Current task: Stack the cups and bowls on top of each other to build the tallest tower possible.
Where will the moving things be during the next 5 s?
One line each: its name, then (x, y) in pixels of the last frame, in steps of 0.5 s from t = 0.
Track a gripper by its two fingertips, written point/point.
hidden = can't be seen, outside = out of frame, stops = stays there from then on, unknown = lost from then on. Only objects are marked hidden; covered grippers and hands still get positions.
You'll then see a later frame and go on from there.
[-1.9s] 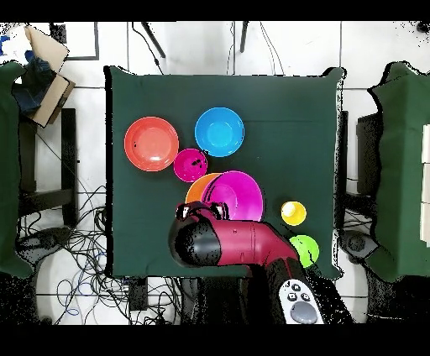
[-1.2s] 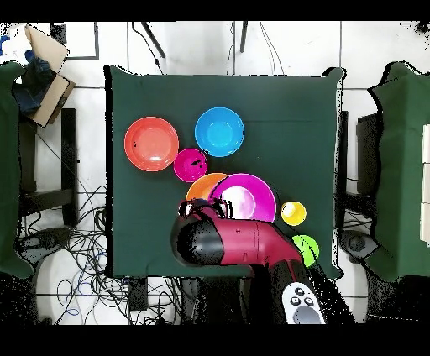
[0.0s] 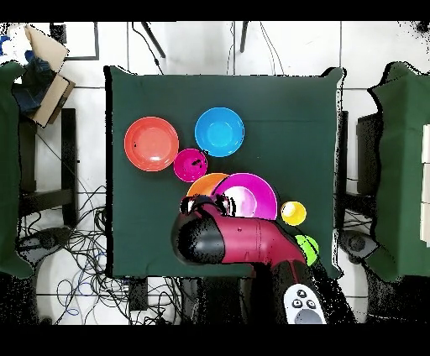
gripper: (201, 193)/(216, 193) (203, 191)/(218, 191) (210, 187)/(220, 187) (215, 185)/(215, 185) (208, 182)/(223, 183) (208, 179)/(223, 179) (200, 175)/(215, 175) (203, 178)/(217, 178) (208, 176)/(221, 177) (209, 172)/(223, 172) (205, 171)/(220, 171)

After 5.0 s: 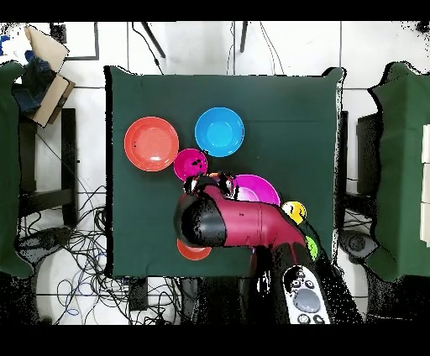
large magenta bowl: (247, 209) (247, 209) (247, 209) (245, 206) (243, 201) (242, 196) (238, 197) (229, 199) (227, 201) (229, 196) (229, 195)
gripper: (205, 171)/(220, 171) (213, 178)/(228, 179) (208, 196)/(222, 196) (199, 199)/(213, 198) (207, 199)/(207, 199) (207, 199)/(207, 199) (206, 199)/(206, 199) (195, 206)/(195, 206) (191, 208)/(191, 208) (189, 209)/(202, 207) (190, 208)/(204, 206)

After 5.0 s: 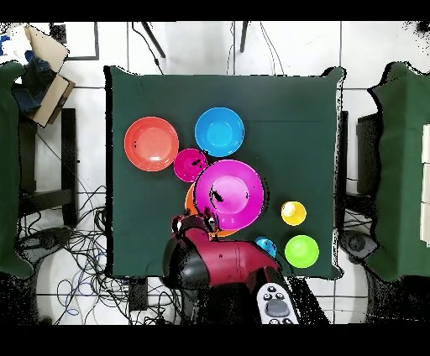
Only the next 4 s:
gripper: (190, 208)/(204, 206) (195, 199)/(210, 199) (199, 197)/(215, 200) (222, 169)/(238, 172) (251, 145)/(266, 149) (262, 146)/(275, 150) (277, 145)/(291, 150) (272, 146)/(286, 149) (252, 151)/(265, 153)

